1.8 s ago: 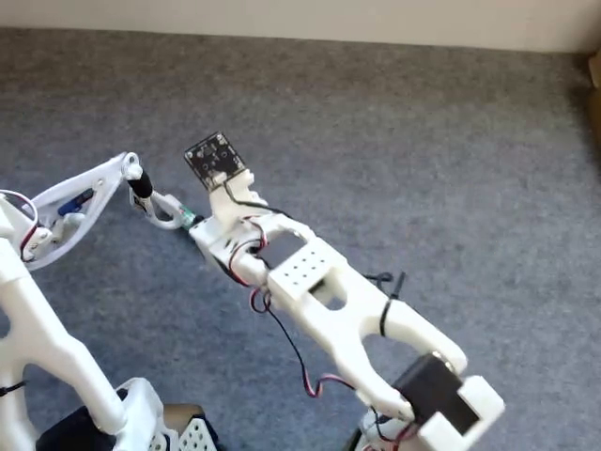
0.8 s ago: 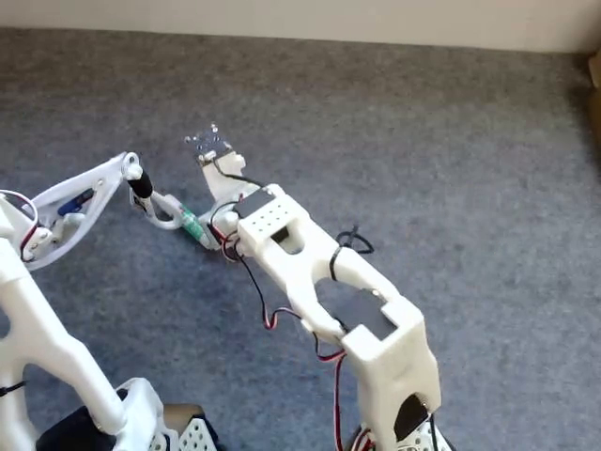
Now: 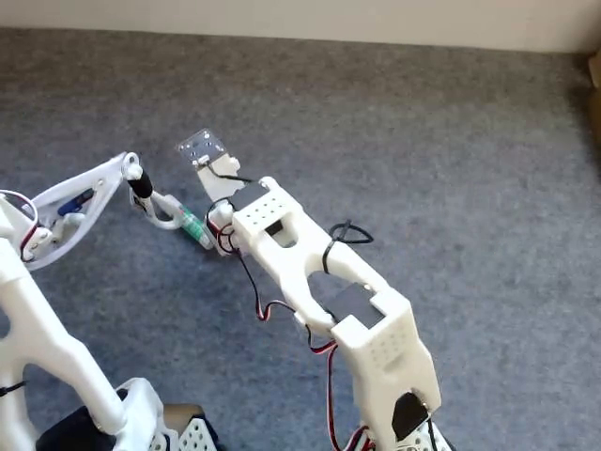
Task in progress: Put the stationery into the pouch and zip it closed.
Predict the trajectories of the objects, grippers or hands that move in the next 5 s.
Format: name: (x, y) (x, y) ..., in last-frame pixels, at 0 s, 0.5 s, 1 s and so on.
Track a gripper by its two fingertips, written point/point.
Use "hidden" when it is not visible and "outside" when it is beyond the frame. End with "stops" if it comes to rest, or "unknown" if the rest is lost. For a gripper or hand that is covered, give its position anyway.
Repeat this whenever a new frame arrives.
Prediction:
small lilac box: hidden hidden hidden (256, 257) (254, 251) (248, 245) (229, 242) (200, 236) (171, 233) (167, 216) (176, 186)
right gripper: (240, 260)/(269, 240) (245, 263)/(268, 246) (250, 265)/(267, 252) (254, 266)/(267, 256) (251, 260)/(265, 249) (246, 254)/(260, 244) (227, 252)/(240, 241) (197, 251)/(212, 237) (167, 249)/(183, 233) (159, 232)/(180, 216) (165, 201)/(191, 190)

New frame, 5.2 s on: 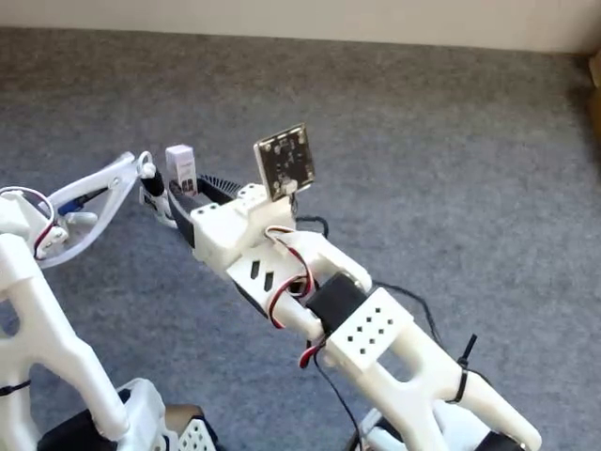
small lilac box: (182, 171) (136, 150) (110, 163) (84, 175) (68, 182) (67, 183) (64, 199) (63, 204) (62, 201) (66, 209) (64, 214)
right gripper: (170, 186)/(198, 179) (122, 163)/(152, 152) (97, 175)/(125, 163) (72, 187)/(97, 174) (57, 194)/(84, 174) (62, 196)/(91, 162) (89, 198)/(107, 180) (90, 210)/(103, 196) (73, 227)/(88, 210) (81, 216)/(89, 208) (96, 202)/(103, 194)

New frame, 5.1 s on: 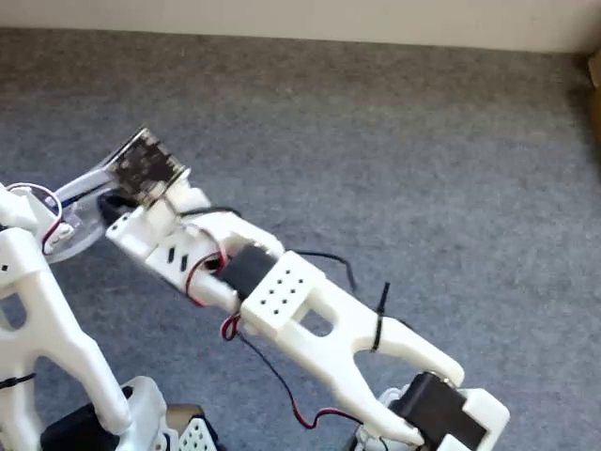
translucent zipper pouch: (83, 209) (80, 208) (36, 219) (22, 223) stops
small lilac box: (64, 215) (64, 219) (30, 236) (17, 244) stops
blue pen: (79, 197) (71, 198) (37, 210) (21, 216) stops
left gripper: (62, 232)/(68, 238) (54, 236)/(59, 241) (16, 249)/(21, 255) (4, 254)/(9, 259) stops
right gripper: (99, 199)/(106, 192) (138, 160)/(146, 153) (163, 121)/(171, 116) (166, 131)/(175, 125) (173, 165)/(185, 157) (171, 194)/(188, 180) (162, 221)/(185, 203) (166, 239)/(191, 217) (175, 227)/(200, 206) (184, 237)/(209, 216) (194, 246)/(219, 225)

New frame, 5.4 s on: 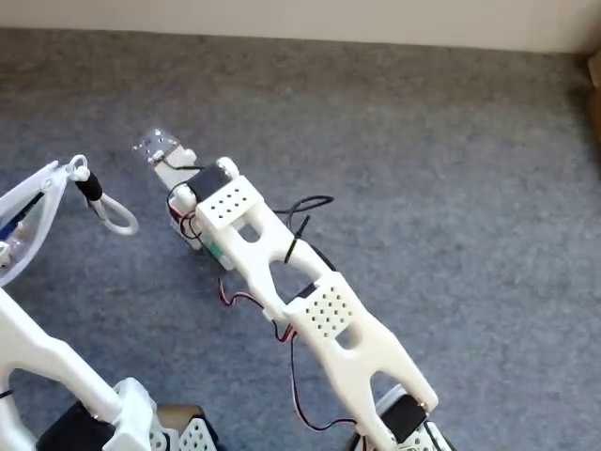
translucent zipper pouch: (21, 223) (21, 223) (22, 222) (23, 222) (23, 222) (23, 222) (23, 222) (55, 221) (124, 222) (150, 231) (150, 231)
small lilac box: (16, 244) (16, 244) (17, 244) (18, 244) (19, 243) (19, 243) (19, 243) (19, 243) hidden (122, 241) (122, 241)
green and white glue stick: (211, 245) (240, 253) (255, 260) (270, 267) (278, 272) (280, 278) (281, 282) (283, 276) (288, 261) (297, 239) (289, 221)
left gripper: (3, 254)/(8, 259) (3, 254)/(8, 259) (4, 253)/(9, 259) (4, 252)/(10, 258) (5, 252)/(10, 257) (5, 252)/(10, 257) (5, 252)/(10, 257) (28, 249)/(33, 255) (79, 245)/(85, 250) (103, 250)/(109, 256) (103, 250)/(109, 256)
right gripper: (202, 254)/(226, 233) (231, 264)/(257, 245) (244, 266)/(270, 249) (257, 269)/(283, 252) (264, 272)/(287, 259) (267, 276)/(285, 266) (269, 280)/(285, 270) (271, 273)/(287, 264) (276, 258)/(293, 250) (285, 232)/(304, 225) (276, 214)/(297, 205)

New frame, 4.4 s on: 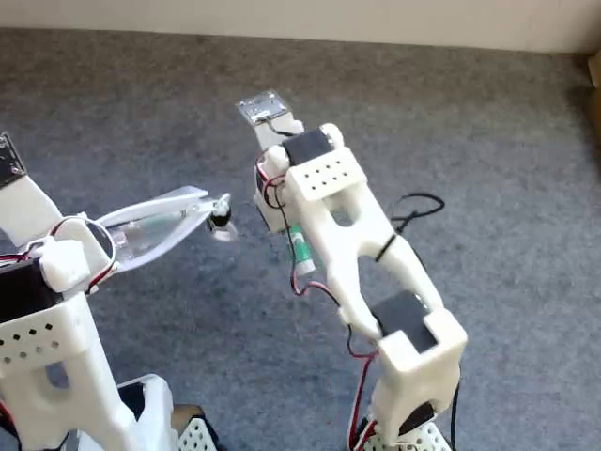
green and white glue stick: (298, 242) (294, 226) (269, 201) (258, 182) (239, 177) (213, 185) (171, 236) (166, 235) (153, 227) (156, 232) (156, 232)
right gripper: (285, 236)/(304, 229) (281, 217)/(301, 209) (256, 201)/(281, 192) (250, 180)/(278, 172) (232, 178)/(264, 168) (206, 189)/(242, 176) (164, 242)/(196, 220) (158, 241)/(190, 219) (143, 228)/(173, 206) (147, 223)/(174, 194) (153, 222)/(179, 188)

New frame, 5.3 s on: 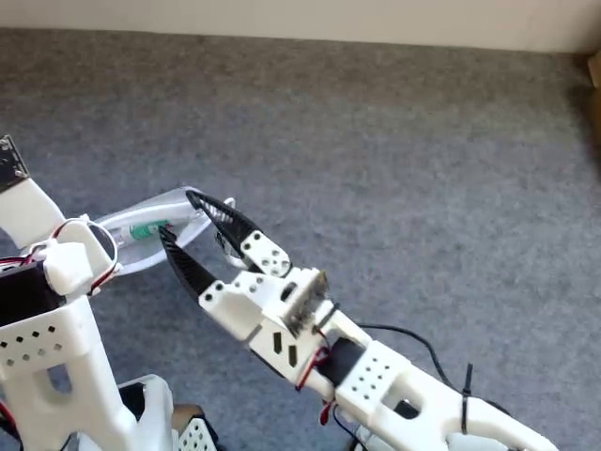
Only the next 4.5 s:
right gripper: (160, 226)/(186, 192) (204, 223)/(231, 191) (220, 225)/(251, 202) (218, 232)/(246, 211) (216, 227)/(241, 205) (216, 227)/(240, 206) (216, 227)/(235, 214) (213, 230)/(231, 219) (223, 260)/(240, 247) (234, 289)/(250, 275)

